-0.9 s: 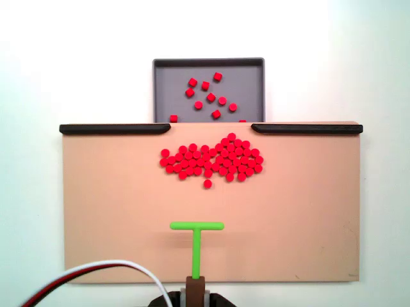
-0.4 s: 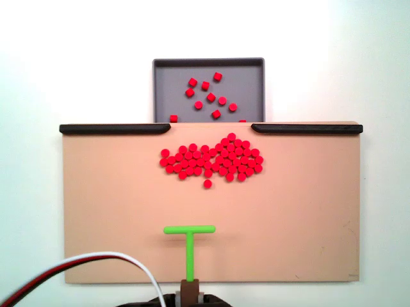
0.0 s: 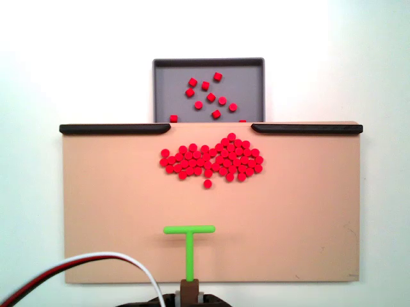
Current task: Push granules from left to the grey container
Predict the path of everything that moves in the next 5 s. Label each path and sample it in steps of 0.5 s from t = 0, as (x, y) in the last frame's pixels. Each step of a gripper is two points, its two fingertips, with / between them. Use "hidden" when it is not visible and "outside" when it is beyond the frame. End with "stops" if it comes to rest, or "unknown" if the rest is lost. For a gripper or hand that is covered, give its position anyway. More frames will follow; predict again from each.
green T-shaped pusher: (190, 254) (190, 254) (190, 254) (177, 255) (164, 256) (149, 270) (130, 234) (108, 185) (109, 171) (115, 171) (129, 169)
robot gripper: (177, 292)/(201, 293) (177, 292)/(201, 293) (177, 292)/(201, 293) (163, 293)/(188, 294) (149, 293)/(174, 295) (123, 298)/(143, 305) (86, 250)/(102, 266) (64, 191)/(71, 210) (69, 167)/(73, 188) (77, 164)/(80, 185) (90, 162)/(93, 183)

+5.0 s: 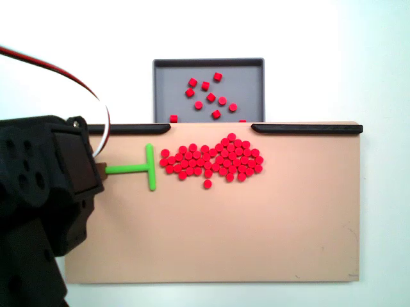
green T-shaped pusher: (129, 169) (142, 164) (153, 169) (166, 159) (175, 148) (182, 137) (176, 119) (175, 158) (195, 263) (193, 256) (196, 254)
pile of red granules: (214, 161) (215, 161) (217, 161) (221, 160) (223, 159) (224, 159) (226, 160) stops
robot gripper: (90, 162)/(93, 183) (104, 159)/(107, 179) (117, 166)/(121, 187) (130, 162)/(137, 181) (139, 158)/(150, 176) (148, 155)/(161, 170) (141, 143)/(160, 158) (145, 189)/(169, 201) (180, 305)/(205, 306) (181, 297)/(206, 298) (184, 294)/(209, 295)

